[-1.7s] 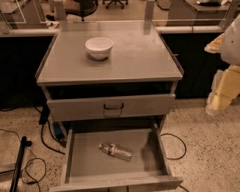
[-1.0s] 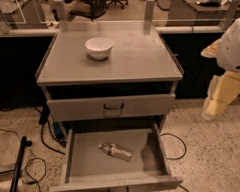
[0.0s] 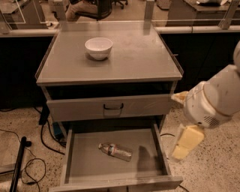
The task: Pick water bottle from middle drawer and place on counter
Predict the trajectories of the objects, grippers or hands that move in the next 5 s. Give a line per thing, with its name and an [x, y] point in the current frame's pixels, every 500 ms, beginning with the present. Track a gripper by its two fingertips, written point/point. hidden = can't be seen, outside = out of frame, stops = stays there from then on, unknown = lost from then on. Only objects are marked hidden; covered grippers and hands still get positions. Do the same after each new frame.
robot gripper with yellow fingers: [174, 159]/[172, 97] [164, 158]/[169, 101] [154, 158]/[166, 104] [148, 159]/[161, 108] [143, 162]/[156, 116] [138, 167]/[150, 124] [134, 172]/[143, 131] [131, 172]/[141, 133] [130, 171]/[140, 133] [127, 169]/[138, 133] [123, 168]/[134, 133]

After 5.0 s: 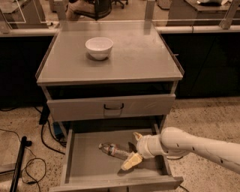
clear plastic water bottle: [116, 152] [116, 152] [116, 152] [116, 152] [116, 152] [116, 152] [116, 152] [115, 152] [116, 148] [119, 143] [124, 135]
robot gripper with yellow fingers: [123, 168]/[134, 133] [121, 172]/[130, 137] [118, 172]/[127, 139] [117, 169]/[126, 137] [117, 169]/[127, 139] [117, 168]/[126, 141] [117, 163]/[124, 145] [117, 160]/[122, 147] [119, 157]/[124, 144] [123, 151]/[127, 139] [128, 144]/[131, 131]

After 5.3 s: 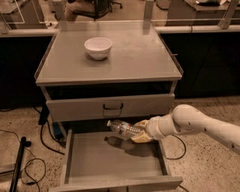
clear plastic water bottle: [127, 130] [132, 117] [132, 104] [135, 97] [137, 94] [140, 91] [149, 84] [144, 80] [135, 69] [136, 62] [138, 56]
robot gripper with yellow fingers: [132, 139]/[135, 125] [137, 126]/[139, 111] [139, 113]/[140, 98] [142, 106]/[143, 91] [143, 103]/[145, 88] [145, 101]/[149, 85] [153, 96]/[159, 78] [149, 92]/[155, 74] [140, 80]/[145, 62] [141, 72]/[147, 56] [141, 64]/[149, 50]

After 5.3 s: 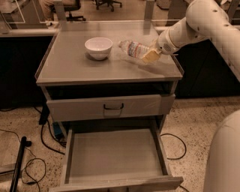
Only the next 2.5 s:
clear plastic water bottle: [139, 51] [140, 54] [140, 55] [140, 55] [141, 56] [142, 57]
robot gripper with yellow fingers: [142, 59]/[150, 45] [142, 61]/[151, 47] [142, 62]/[151, 48] [141, 62]/[151, 48] [141, 67]/[152, 44] [141, 71]/[154, 40]

